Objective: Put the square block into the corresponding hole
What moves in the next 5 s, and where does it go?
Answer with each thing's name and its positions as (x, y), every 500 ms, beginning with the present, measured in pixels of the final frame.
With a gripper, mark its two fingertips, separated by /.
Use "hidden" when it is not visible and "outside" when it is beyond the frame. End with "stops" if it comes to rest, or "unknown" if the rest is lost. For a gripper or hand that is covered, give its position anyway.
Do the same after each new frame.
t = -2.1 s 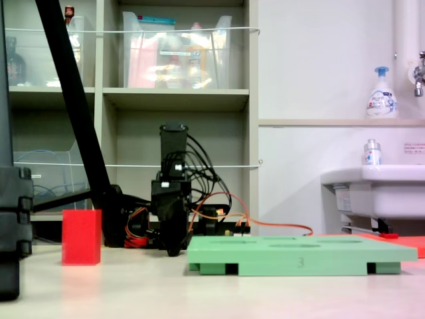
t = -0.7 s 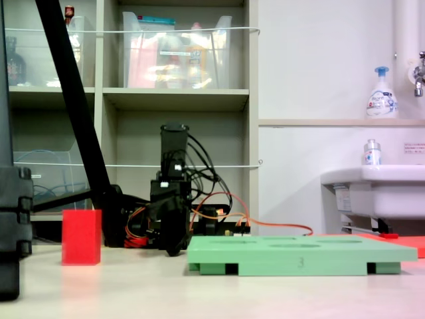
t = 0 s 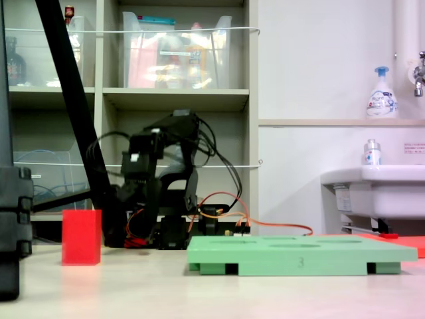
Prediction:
red square block: (82, 237) (82, 237) (82, 237) (82, 237) (82, 237) (90, 237) (94, 235) (102, 218) (132, 187) (207, 197) (239, 204)
black robot gripper: (118, 231)/(143, 237) (86, 186)/(138, 201) (61, 168)/(129, 201) (50, 192)/(122, 225) (48, 214)/(120, 244) (61, 236)/(116, 241) (70, 239)/(117, 237) (82, 219)/(126, 220) (115, 183)/(155, 189) (190, 197)/(227, 198) (221, 204)/(258, 205)

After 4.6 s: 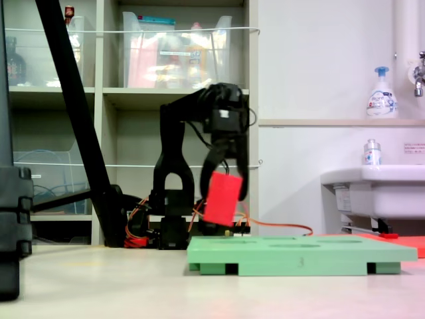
red square block: (222, 199) (243, 206) (264, 212) (284, 219) (284, 226) (282, 231) stops
black robot gripper: (205, 199)/(241, 199) (225, 205)/(262, 206) (245, 211)/(283, 212) (266, 217)/(303, 219) (265, 223)/(303, 225) (249, 210)/(302, 226) (230, 161)/(269, 175) (210, 119)/(215, 117) (176, 174)/(180, 174) (169, 224)/(174, 224) (165, 251)/(170, 251)

